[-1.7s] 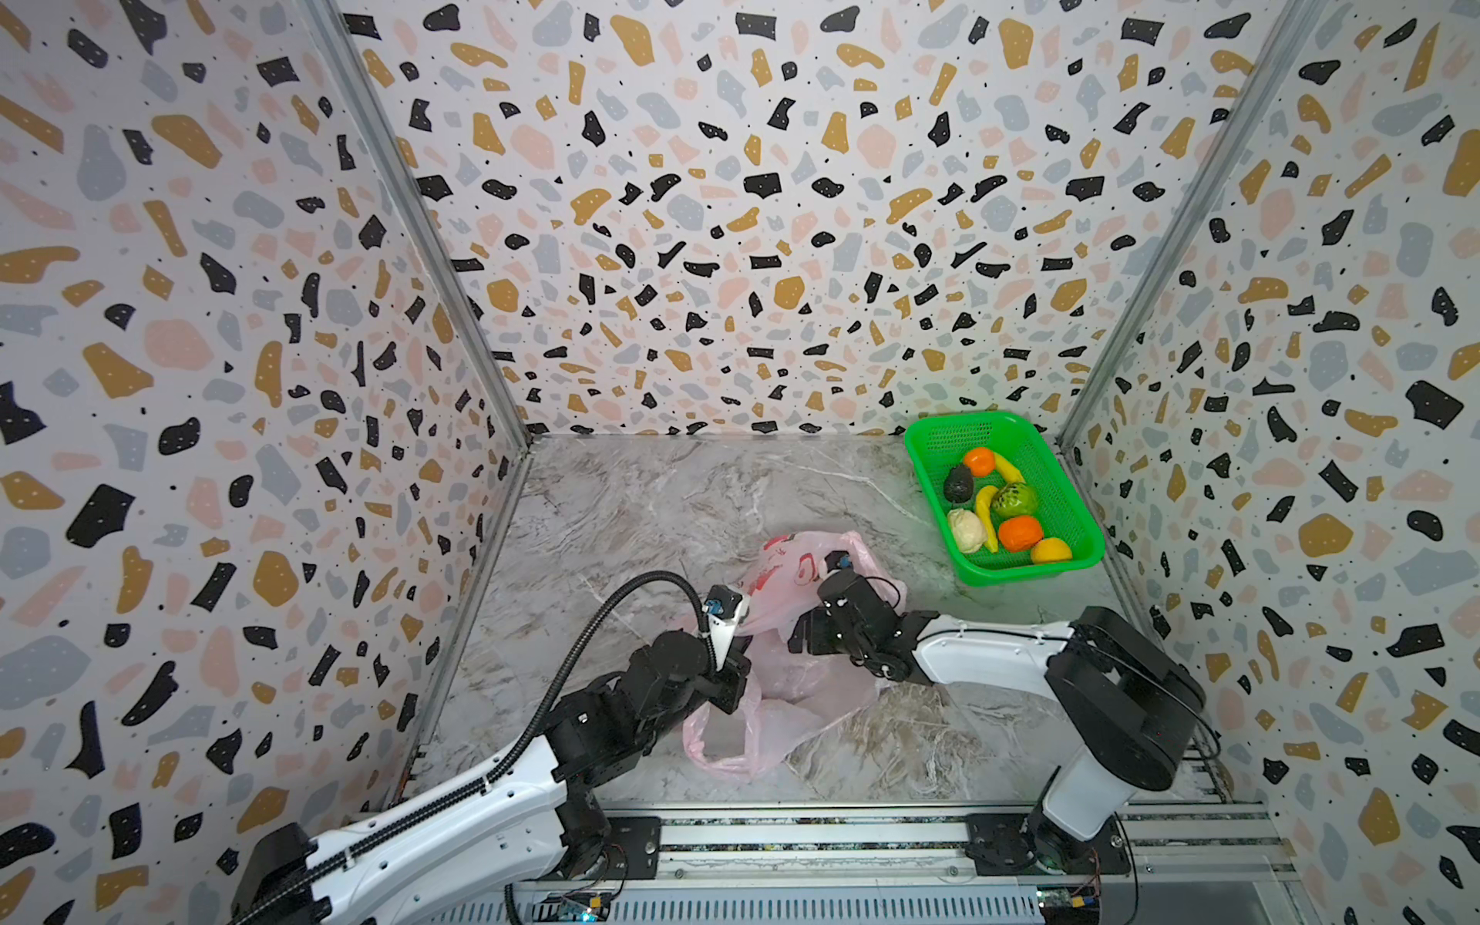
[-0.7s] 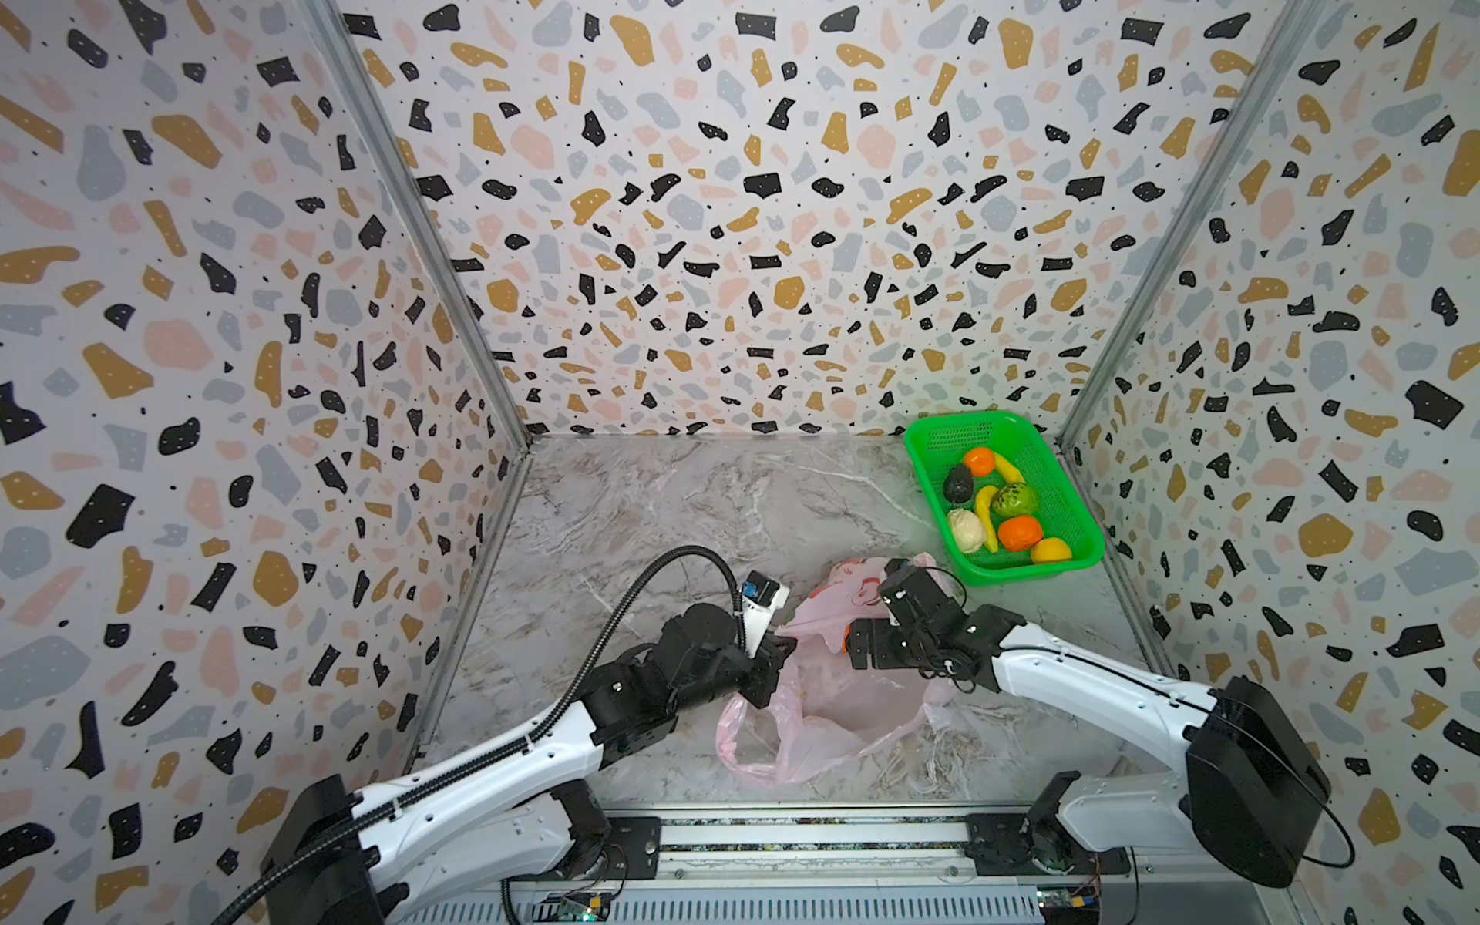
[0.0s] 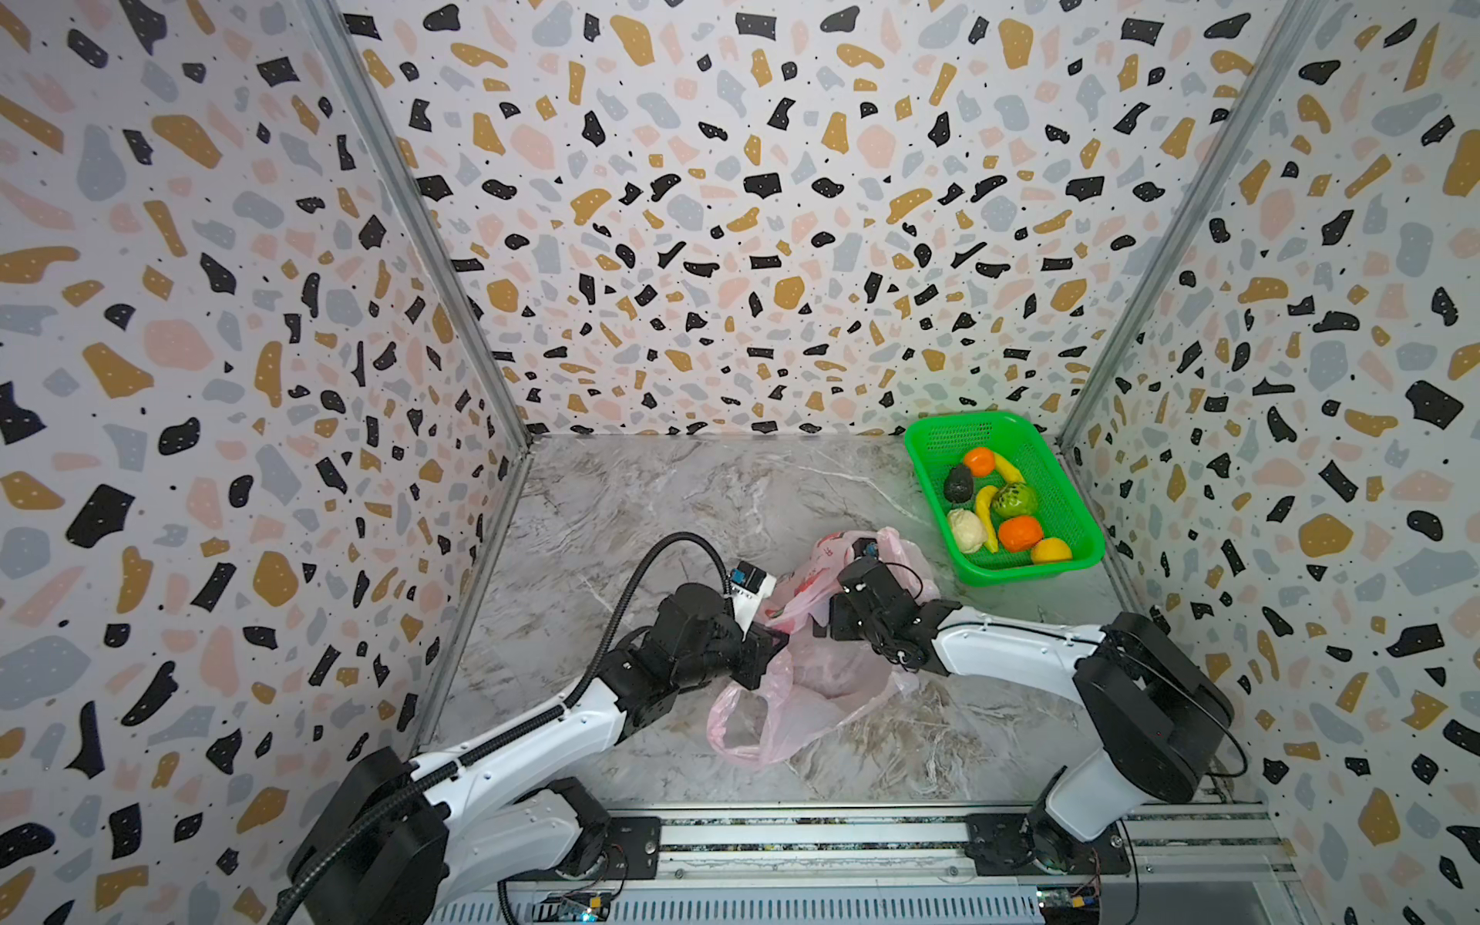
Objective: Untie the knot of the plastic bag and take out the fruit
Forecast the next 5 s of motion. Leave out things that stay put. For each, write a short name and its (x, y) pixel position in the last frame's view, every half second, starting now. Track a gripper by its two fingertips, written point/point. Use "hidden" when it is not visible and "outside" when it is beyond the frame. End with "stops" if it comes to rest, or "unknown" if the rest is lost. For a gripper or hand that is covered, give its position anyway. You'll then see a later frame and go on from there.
small orange fruit: hidden hidden hidden (832, 608) (896, 523) (968, 495) (978, 497) stops
robot's left gripper: (787, 640)/(788, 641) (793, 648)/(793, 648) (785, 633)/(786, 634) (778, 614)/(779, 614) (775, 619)/(776, 619) (780, 621)/(781, 621) (779, 624)/(779, 625) (779, 624)/(780, 625) (798, 614)/(798, 615) (844, 607)/(844, 607) (804, 643)/(805, 643)
robot's right gripper: (814, 606)/(868, 607) (814, 598)/(844, 599) (810, 605)/(841, 602) (818, 621)/(847, 610) (887, 523)/(917, 521) (950, 498)/(980, 506) (954, 482)/(996, 493) (921, 482)/(964, 481) (858, 626)/(889, 609) (863, 677)/(900, 659) (824, 690)/(865, 674)

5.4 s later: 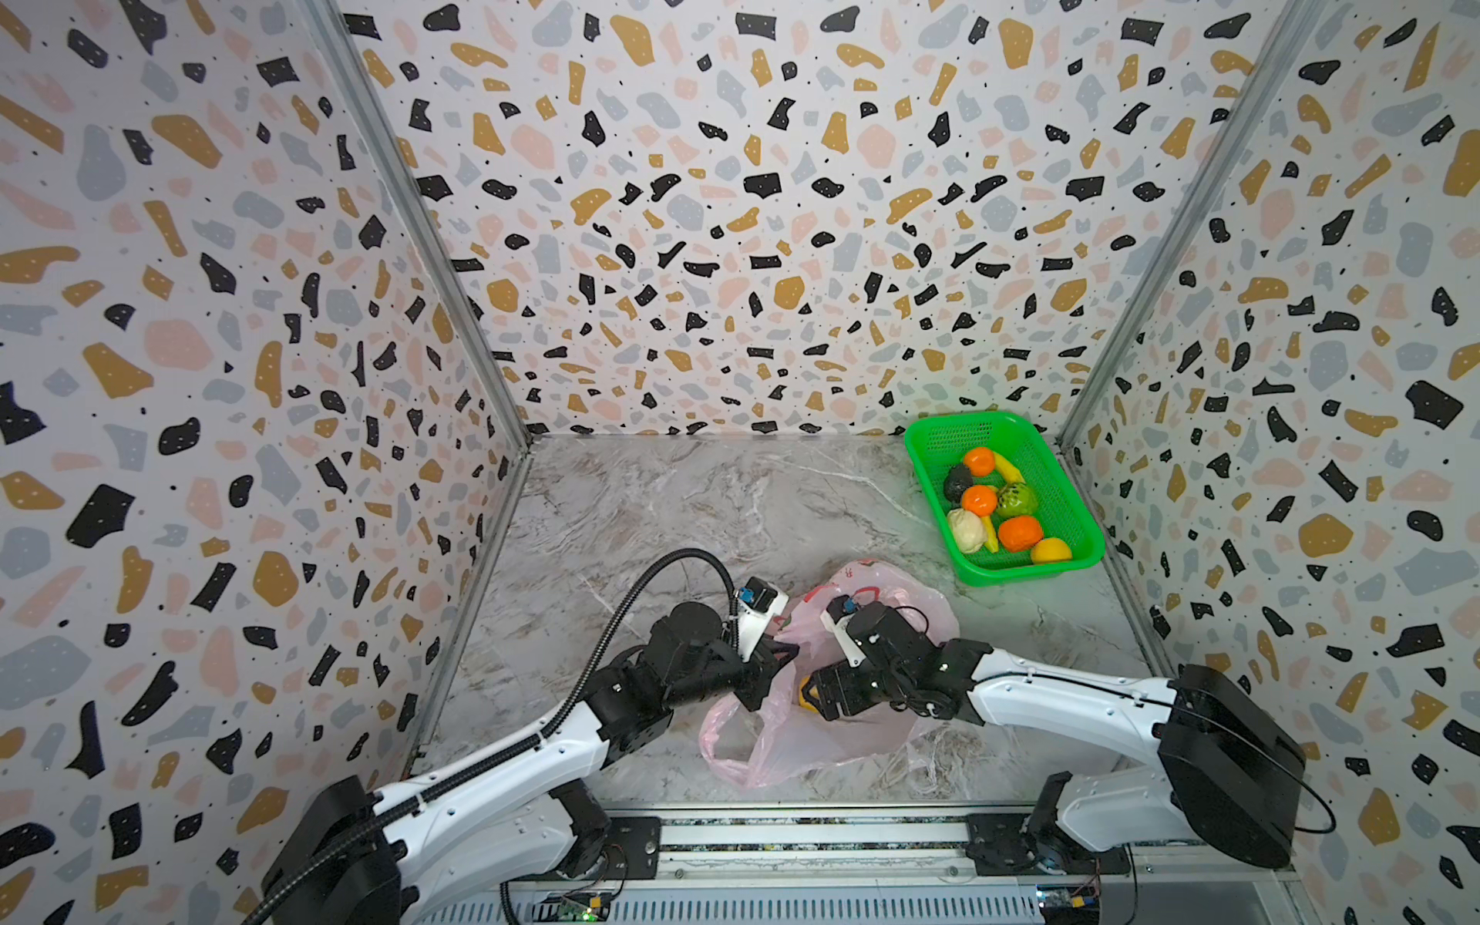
pink plastic bag: (828, 671) (824, 672) (820, 672) (818, 668) (817, 663) (819, 654) (809, 647) (806, 636) (801, 600) (791, 561) (786, 555)
small yellow fruit: (812, 689) (809, 693) (813, 678) (828, 635) (873, 580) (964, 509) hidden (989, 536) (978, 557) (978, 557) hidden
robot's left gripper: (797, 652)/(798, 652) (796, 654)/(797, 655) (793, 651)/(793, 651) (782, 644)/(783, 645) (774, 639)/(775, 639) (764, 631)/(764, 632) (755, 624)/(755, 625) (745, 616)/(745, 617) (734, 578)/(734, 579) (716, 548)/(761, 556) (646, 520)/(715, 526)
robot's right gripper: (804, 695)/(846, 676) (789, 705)/(822, 687) (796, 698)/(820, 684) (805, 666)/(830, 652) (853, 575)/(878, 568) (952, 500)/(977, 505) (988, 485)/(1012, 494) (986, 484)/(1022, 496) (975, 480)/(1013, 490) (968, 479)/(1008, 488) (944, 522)/(997, 524)

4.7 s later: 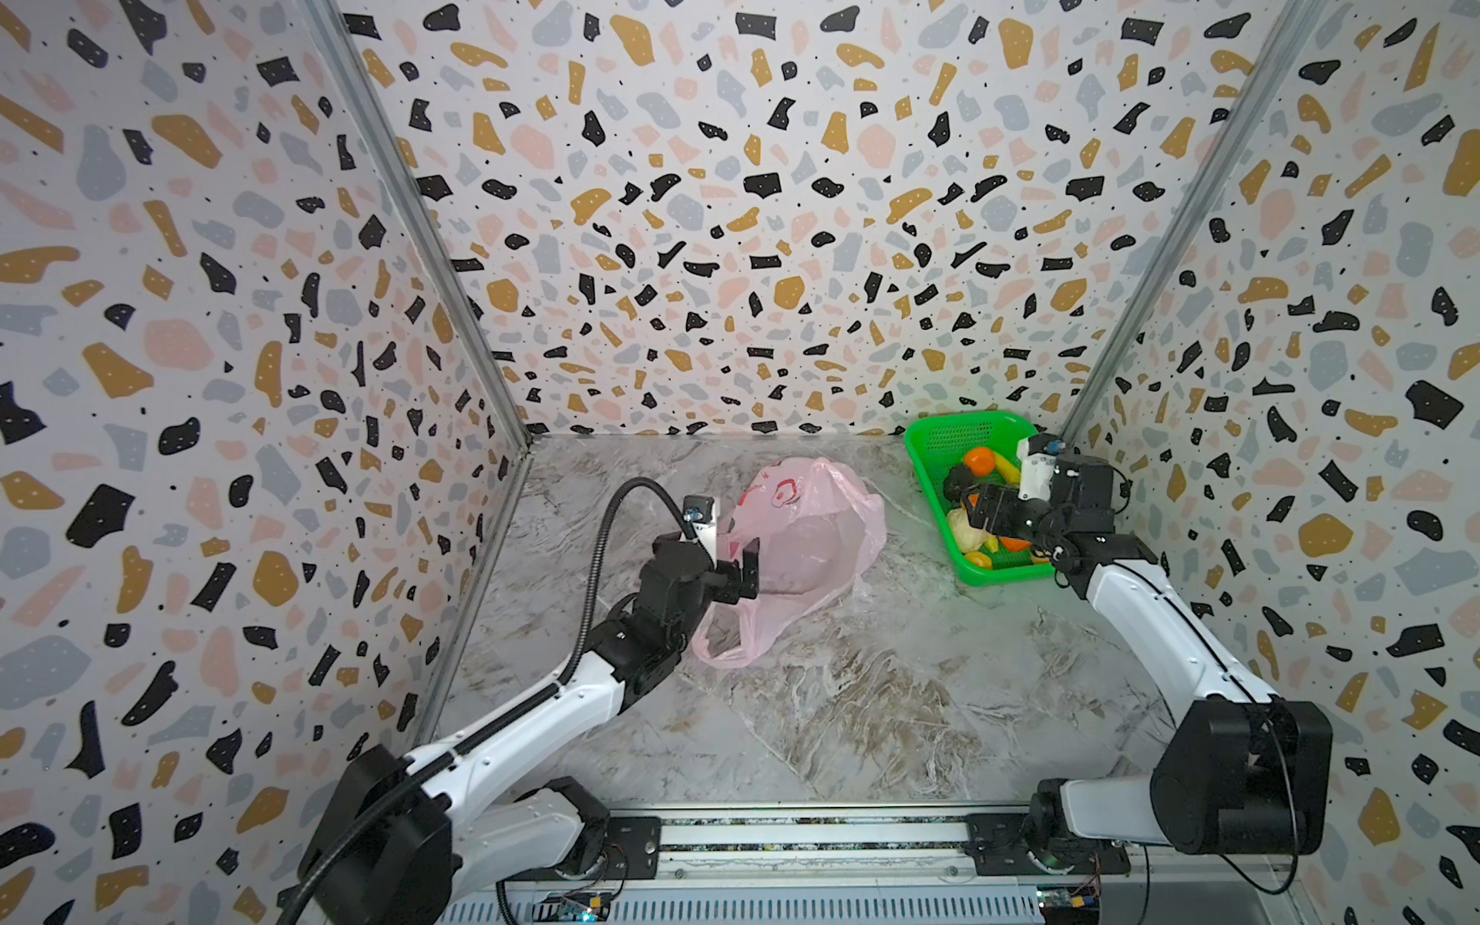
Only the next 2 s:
robot's left gripper: (696, 532)/(756, 543) (605, 537)/(675, 536) (559, 587)/(624, 580) stops
robot's right gripper: (962, 494)/(1006, 502) (952, 546)/(1008, 545) (954, 568)/(1011, 562) stops

